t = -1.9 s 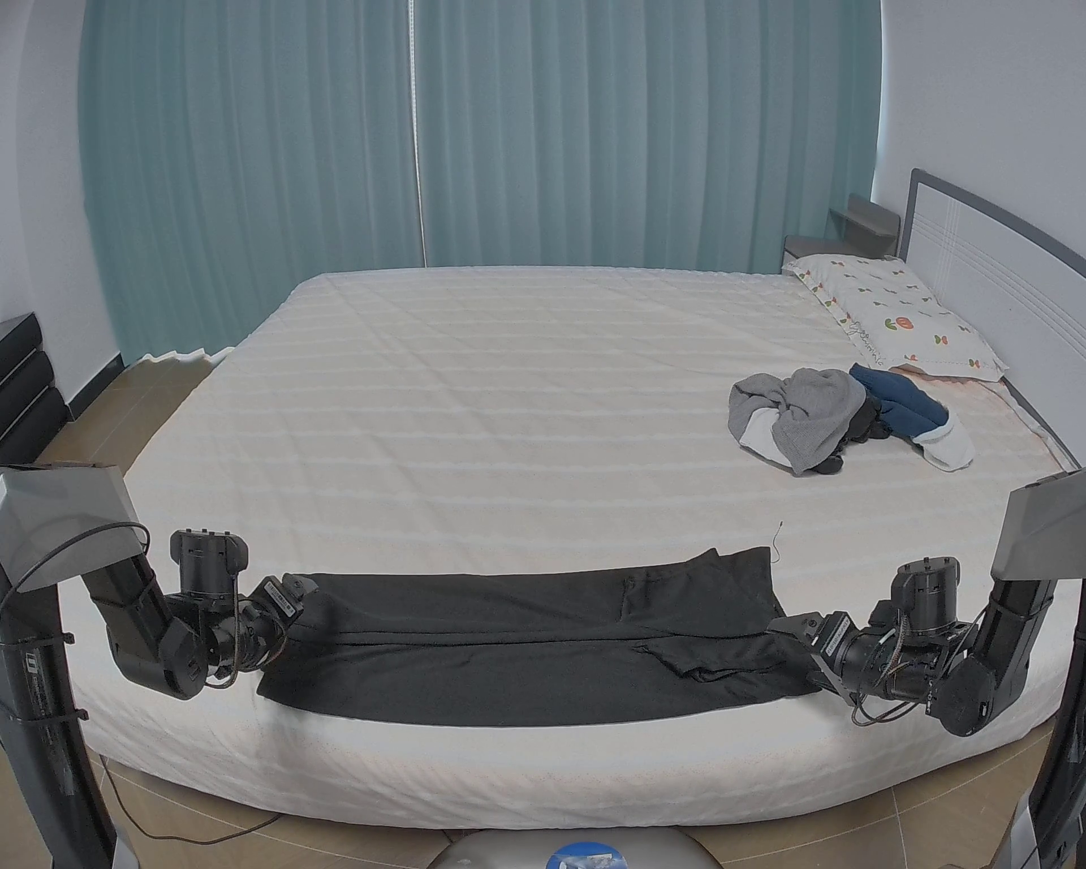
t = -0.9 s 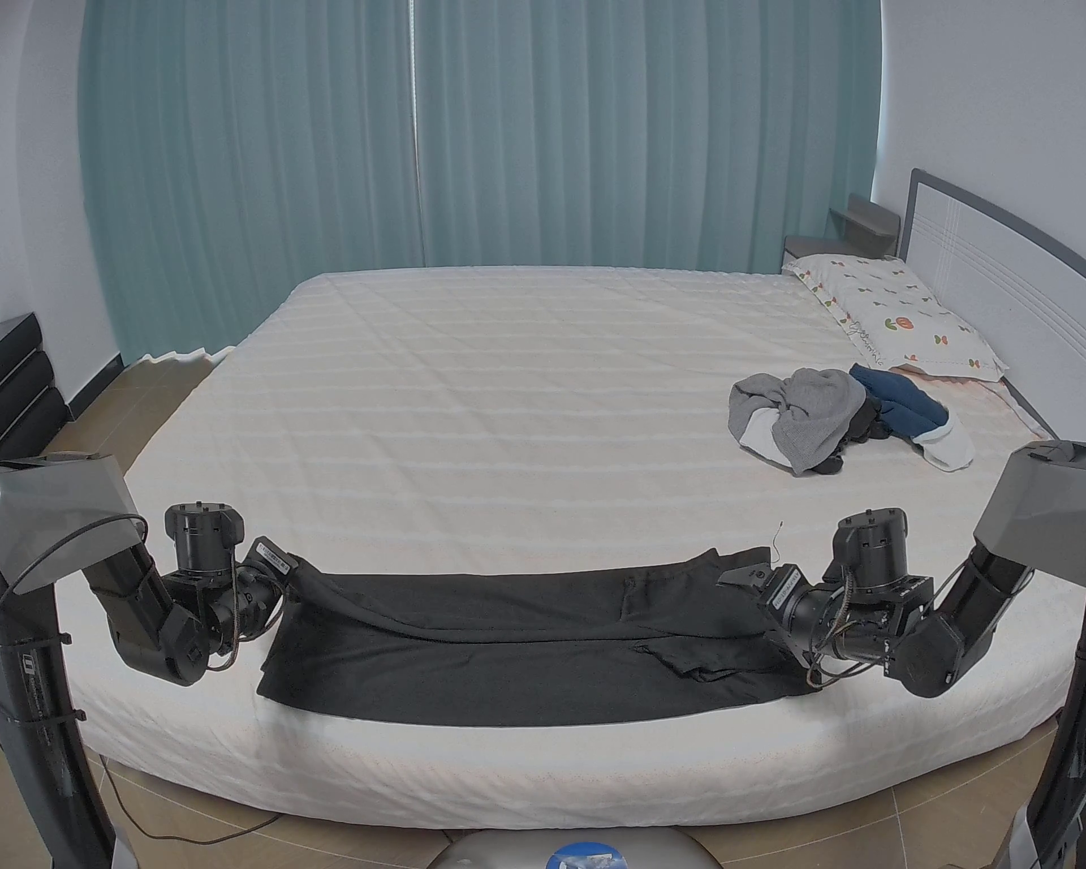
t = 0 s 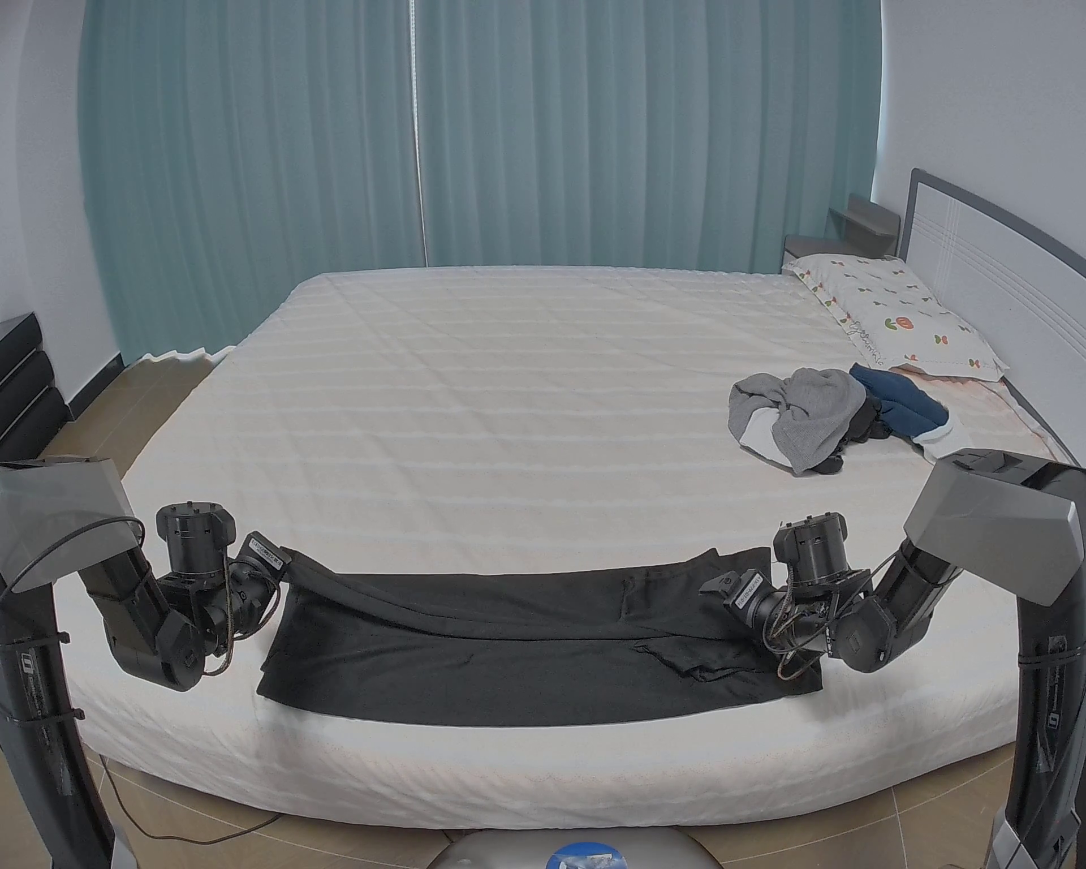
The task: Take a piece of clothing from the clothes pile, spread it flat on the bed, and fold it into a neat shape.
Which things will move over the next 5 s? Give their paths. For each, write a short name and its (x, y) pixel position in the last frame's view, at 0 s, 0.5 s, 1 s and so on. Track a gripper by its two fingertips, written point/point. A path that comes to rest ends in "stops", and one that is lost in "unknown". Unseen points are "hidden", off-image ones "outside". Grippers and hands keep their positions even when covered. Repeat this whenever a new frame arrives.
robot's left gripper: (279, 566)/(281, 562) (279, 555)/(281, 551) (273, 543)/(275, 539) (277, 604)/(280, 602) (259, 633)/(301, 593) (255, 639)/(291, 592) (254, 640)/(287, 590) (254, 640)/(286, 590) (254, 641)/(286, 591) (254, 638)/(287, 589) (255, 647)/(288, 597)
robot's right gripper: (707, 582)/(751, 629) (734, 581)/(737, 584) (741, 559)/(743, 562) (741, 608)/(744, 610) (727, 573)/(776, 616) (725, 597)/(765, 653) (700, 602)/(743, 656) (718, 632)/(726, 642) (734, 632)/(737, 635) (737, 641)/(740, 644) (725, 659)/(734, 667)

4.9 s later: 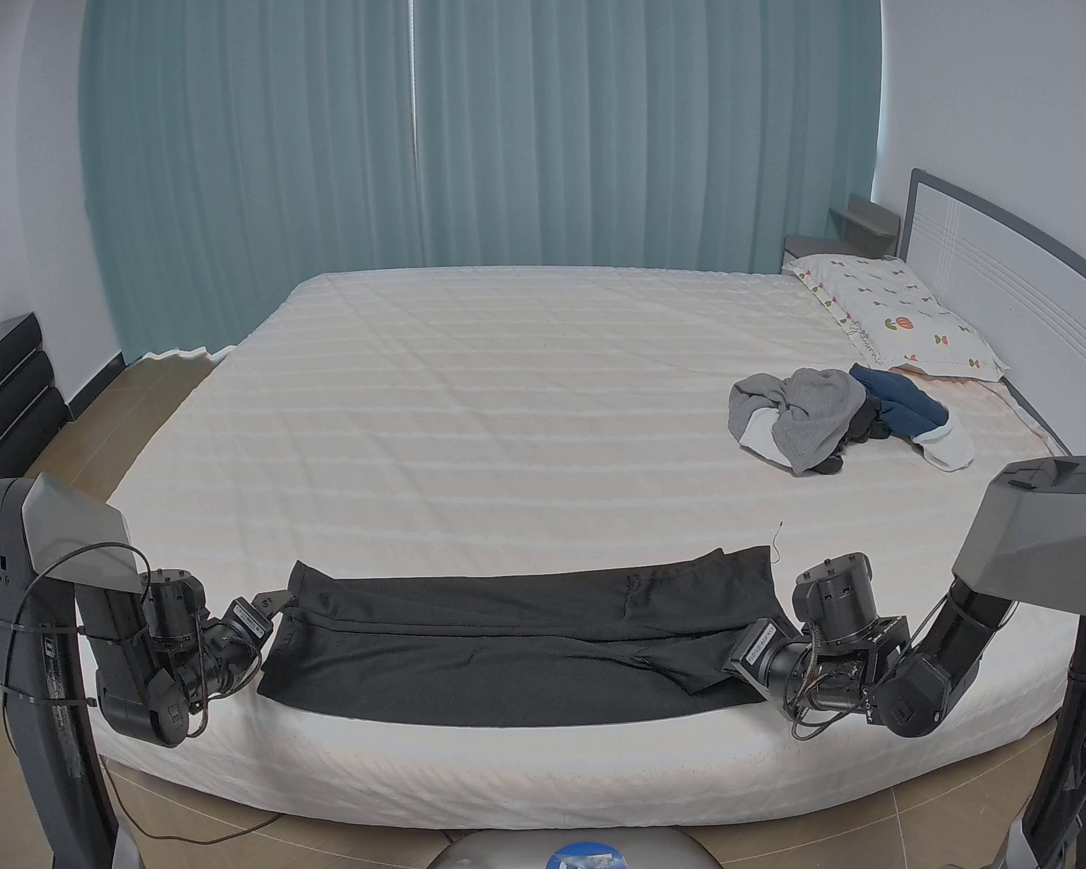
robot's right gripper: (729, 657)/(732, 660) (710, 641)/(763, 689) (740, 634)/(793, 679) (736, 621)/(787, 666) (751, 635)/(779, 657) (770, 655)/(773, 657) (765, 651)/(768, 652) (739, 634)/(785, 663) (761, 649)/(764, 650) (778, 654)/(780, 655) (788, 663)/(790, 665)

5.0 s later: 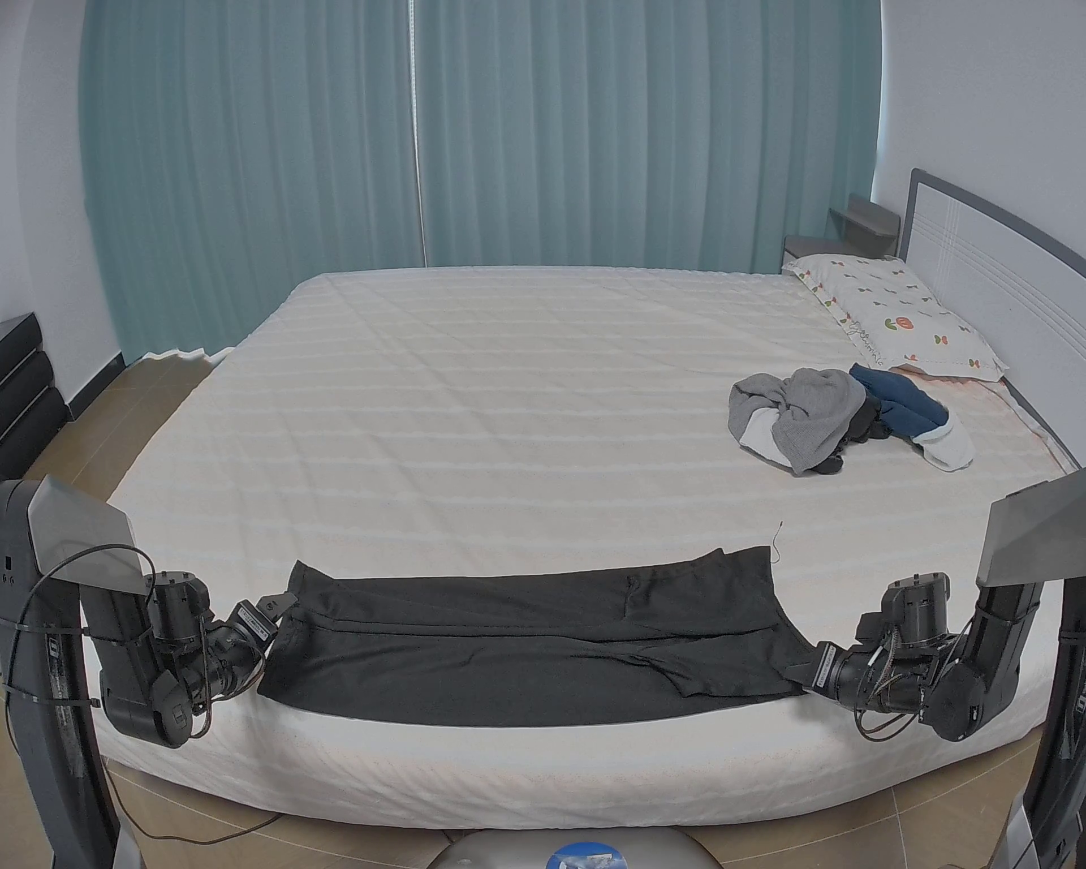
robot's left gripper: (259, 649)/(292, 600) (259, 649)/(292, 600) (259, 649)/(292, 600) (259, 649)/(292, 600) (257, 648)/(290, 600) (247, 641)/(282, 594) (259, 655)/(299, 616) (275, 658)/(280, 654) (266, 670)/(268, 668) (230, 669)/(274, 635) (234, 630)/(272, 586)
robot's right gripper: (788, 665)/(791, 666) (779, 661)/(809, 675) (761, 609)/(807, 637) (747, 614)/(783, 637) (771, 623)/(774, 625) (770, 593)/(805, 631) (797, 598)/(823, 648) (807, 603)/(831, 654) stops

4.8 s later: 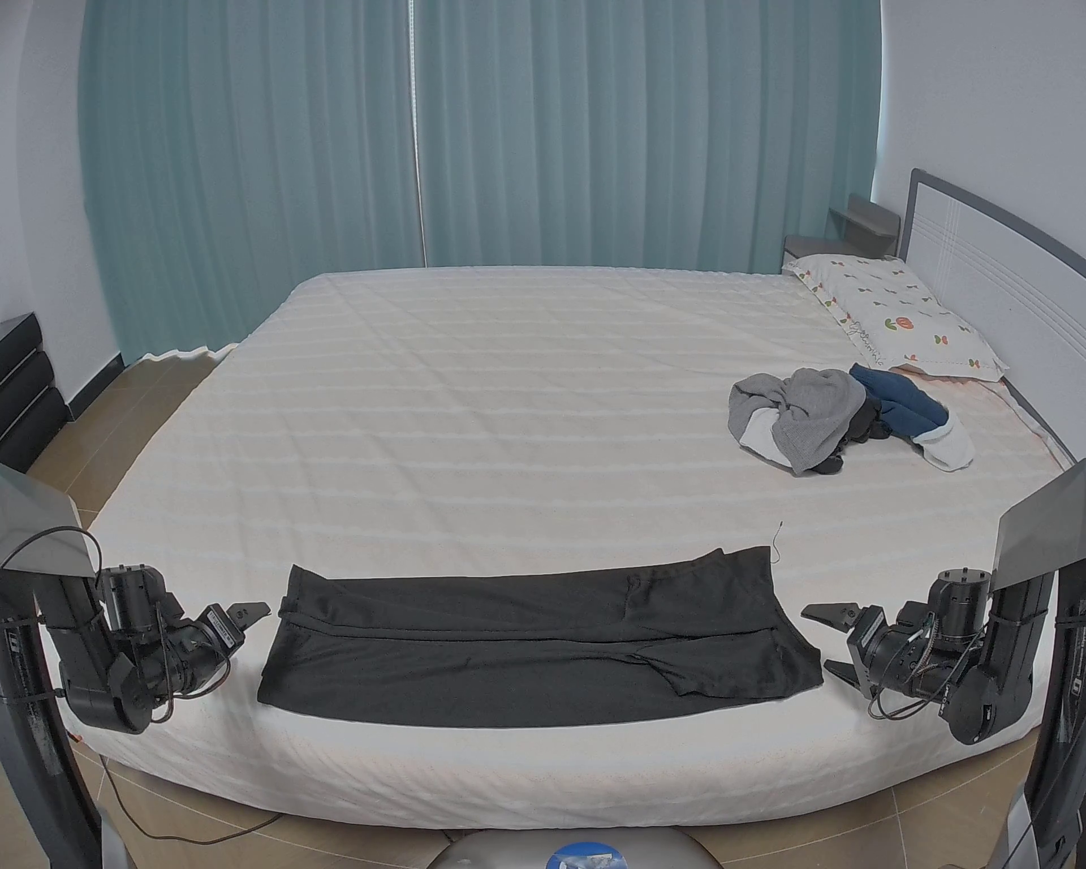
black trousers: (545, 645) (545, 645) (545, 645) (545, 645) (545, 644) (544, 640) (543, 631) (532, 621) (519, 614) (506, 608) (461, 604)
robot's left gripper: (227, 651)/(266, 610) (256, 595)/(302, 566) (271, 620)/(329, 610) (277, 626)/(334, 617) (304, 622)/(308, 621) (297, 606)/(302, 605) (298, 607)/(303, 607) (300, 590)/(305, 588) (316, 575)/(321, 572) (340, 562)/(345, 560) (394, 559)/(400, 556)

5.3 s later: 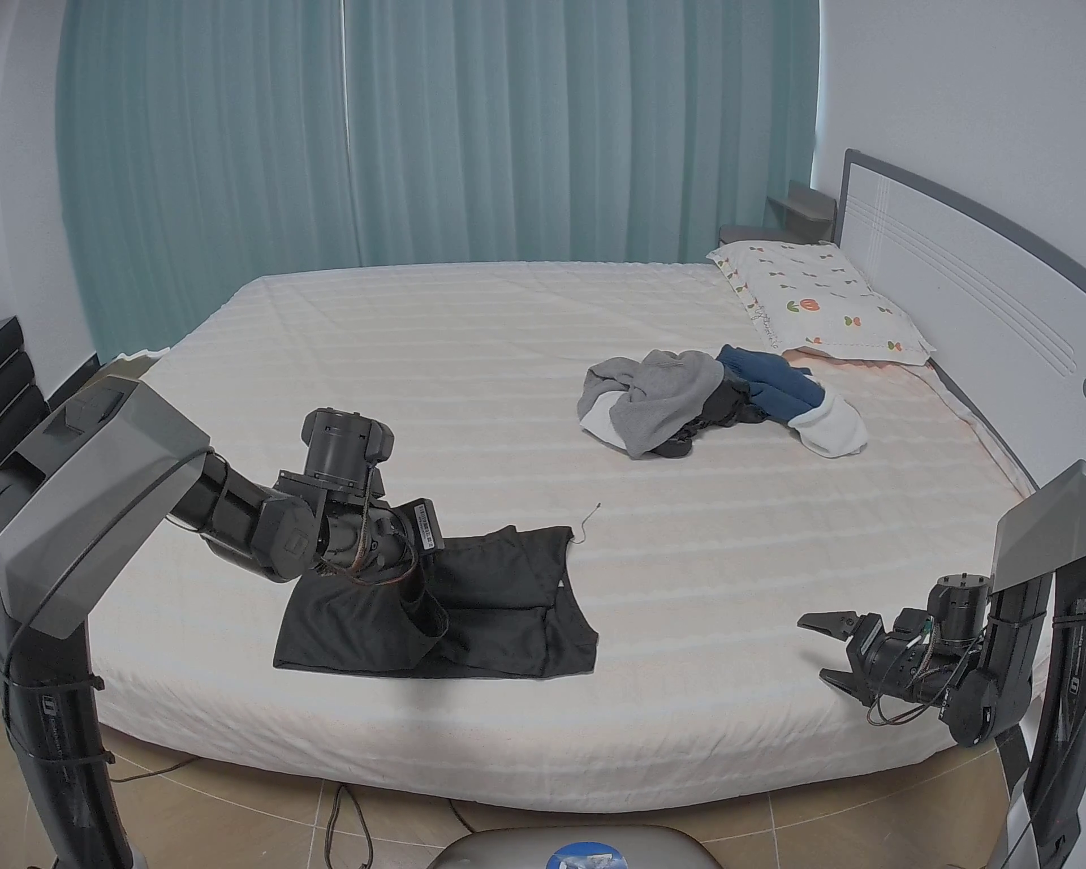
black trousers: (438, 603) (401, 606) (401, 618) (401, 618) (416, 616) (486, 617) (535, 623) (544, 626) stops
robot's left gripper: (424, 544)/(431, 542) (467, 554)/(473, 552) (446, 575)/(520, 552) (403, 551)/(464, 502) (330, 591)/(376, 534) (303, 615)/(338, 554) (300, 616)/(334, 556) stops
robot's right gripper: (806, 614)/(825, 664) (804, 615)/(825, 665) (804, 615)/(824, 666) (803, 618)/(824, 668) (773, 607)/(799, 654) (643, 584)/(684, 625) (629, 617)/(680, 636) (639, 625)/(691, 639) (658, 650)/(669, 652) (685, 662)/(688, 662) (664, 620)/(717, 632)

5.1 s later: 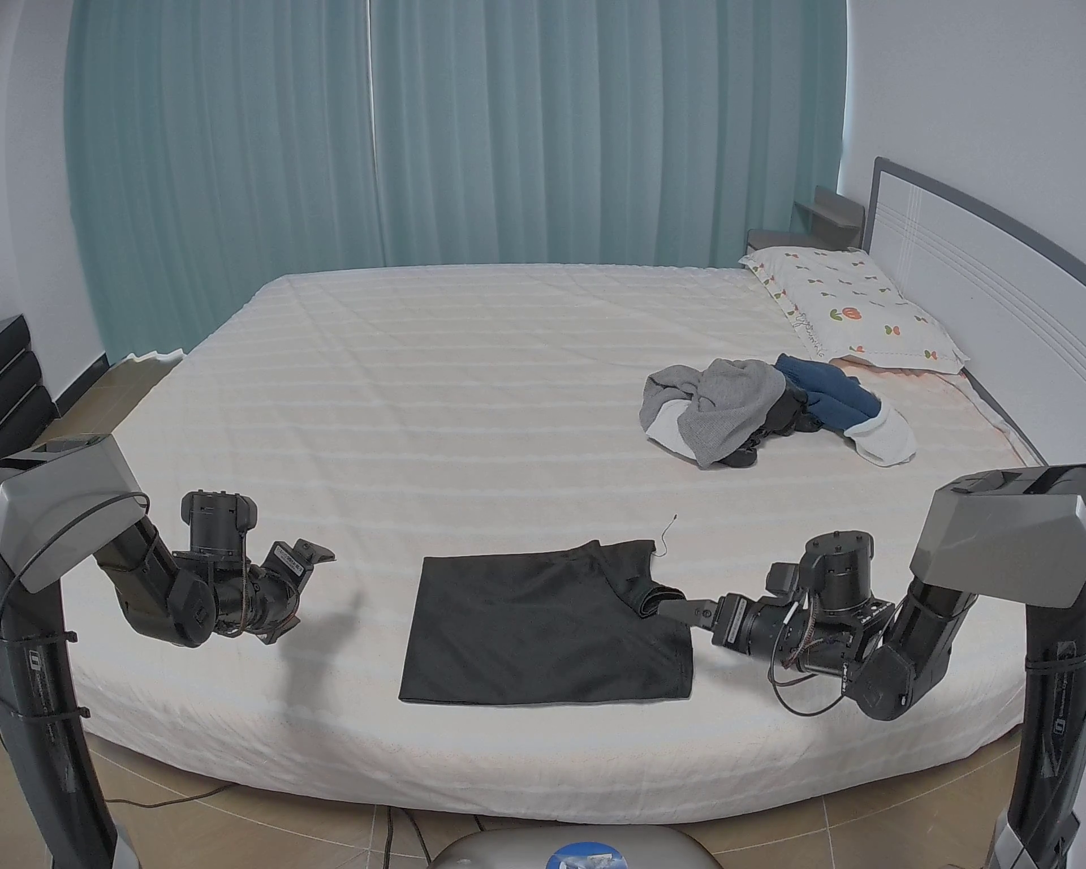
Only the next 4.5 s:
black trousers: (545, 628) (546, 635) (548, 652) (550, 650) (550, 650) (550, 650) (550, 650) (550, 650) (550, 647) (550, 610)
robot's right gripper: (665, 598)/(715, 620) (610, 590)/(663, 619) (592, 570)/(643, 599) (630, 538)/(675, 570) (641, 540)/(684, 573) (670, 557)/(672, 559) (684, 559)/(686, 561) (682, 553)/(701, 570) (667, 598)/(711, 627) (653, 634)/(704, 652)

